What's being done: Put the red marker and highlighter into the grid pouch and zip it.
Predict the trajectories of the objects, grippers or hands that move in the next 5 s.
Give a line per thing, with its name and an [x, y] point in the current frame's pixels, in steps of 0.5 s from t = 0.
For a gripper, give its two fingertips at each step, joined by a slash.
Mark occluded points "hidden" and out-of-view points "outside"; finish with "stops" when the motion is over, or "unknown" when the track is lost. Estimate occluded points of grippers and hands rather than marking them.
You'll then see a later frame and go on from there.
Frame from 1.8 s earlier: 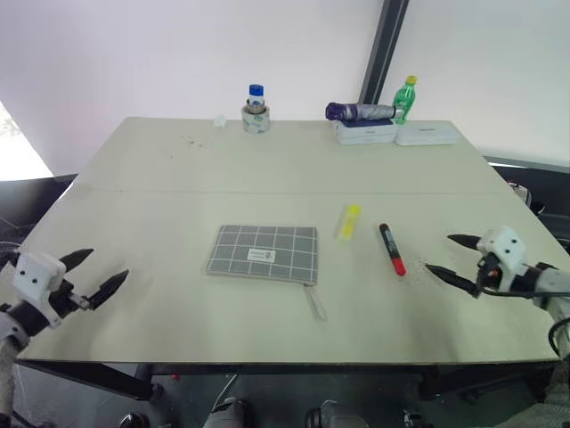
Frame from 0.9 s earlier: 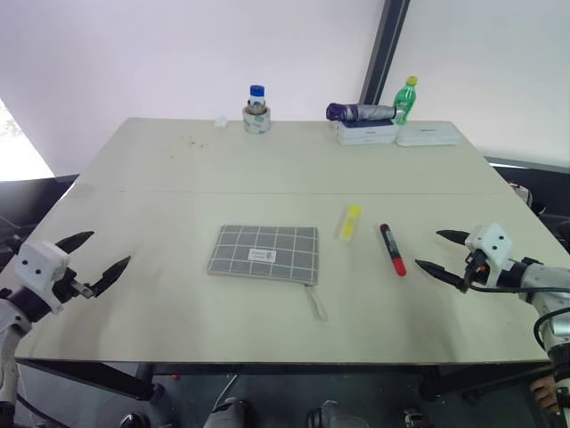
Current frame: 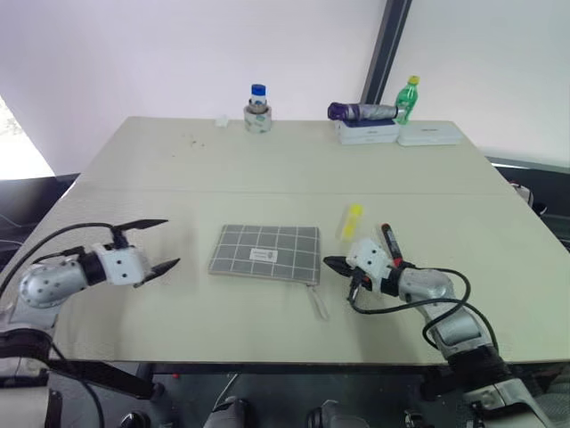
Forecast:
gray grid pouch: [264, 253] [264, 251] [256, 250] [257, 247] [258, 244] [257, 241] [258, 234] [262, 230] [265, 233] [280, 232] [290, 224]
left gripper: [168, 220]/[180, 259] [199, 230]/[200, 266] [206, 230]/[206, 267] [209, 238]/[208, 264] [213, 246]/[211, 262] [215, 251]/[212, 261] [214, 246]/[214, 255] [217, 245]/[219, 253] [222, 244]/[223, 253] [236, 243]/[238, 251] [245, 240]/[247, 248]
right gripper: [324, 258]/[323, 260] [316, 243]/[316, 246] [305, 240]/[305, 244] [306, 236]/[306, 242] [308, 232]/[306, 240] [320, 216]/[306, 235] [315, 227]/[298, 241] [310, 235]/[291, 246] [304, 241]/[291, 247] [273, 247]/[267, 250] [250, 248]/[245, 252]

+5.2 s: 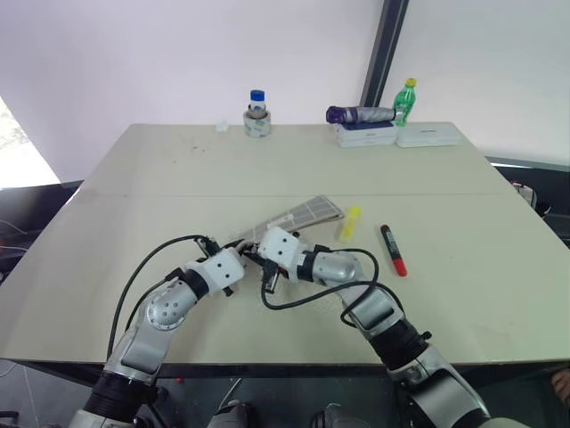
gray grid pouch: [290, 220] [279, 218] [265, 215] [251, 217] [251, 218] [252, 218] [251, 216] [257, 214] [268, 223] [278, 235] [276, 235]
yellow highlighter: [349, 223] hidden hidden [349, 223] [349, 223] [339, 220] [314, 213] [286, 239] [291, 240] [284, 244] hidden
left gripper: [245, 239]/[248, 247] [235, 236]/[238, 244] [222, 232]/[224, 240] [208, 230]/[210, 238] [210, 232]/[212, 240] [211, 231]/[213, 239] [209, 227]/[212, 236] [215, 225]/[217, 233] [227, 233]/[228, 242] [242, 239]/[240, 249] [238, 237]/[236, 247]
right gripper: [247, 247]/[242, 252] [272, 236]/[265, 243] [302, 223]/[293, 231] [338, 202]/[318, 218] [342, 206]/[331, 226] [345, 222]/[333, 231] [332, 218]/[321, 231] [305, 242]/[295, 256] [306, 241]/[298, 252] [301, 240]/[298, 248] [345, 235]/[334, 245]

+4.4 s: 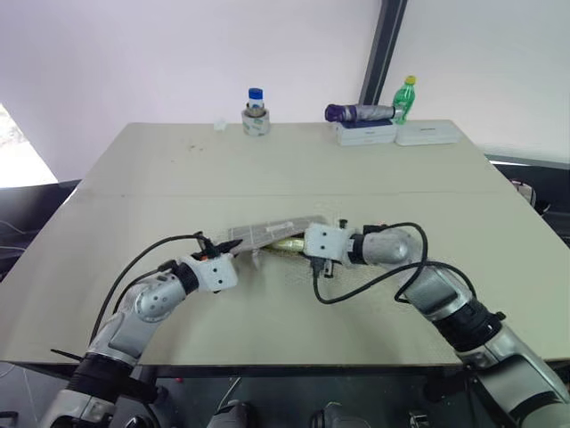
gray grid pouch: [278, 235] [276, 235] [275, 235] [276, 235] [278, 235] [281, 235] [288, 236] [295, 238] [298, 242] [309, 243] [305, 243]
red and black marker: [393, 250] [393, 250] [393, 250] [396, 251] [391, 239] [316, 256] [304, 251] [292, 246] [297, 242] [305, 239] hidden
left gripper: [243, 240]/[240, 250] [239, 237]/[237, 247] [234, 235]/[234, 244] [234, 233]/[234, 243] [237, 232]/[236, 243] [240, 231]/[240, 241] [248, 236]/[248, 246] [256, 242]/[256, 251] [256, 235]/[258, 243] [268, 231]/[270, 239] [264, 234]/[266, 244]
right gripper: [292, 241]/[291, 249] [336, 236]/[326, 245] [380, 230]/[362, 242] [401, 250]/[380, 260] [401, 247]/[392, 252] [332, 259]/[328, 270] [313, 251]/[310, 260] [294, 243]/[292, 251] [310, 221]/[300, 253] [293, 245]/[276, 267] [307, 255]/[292, 269]

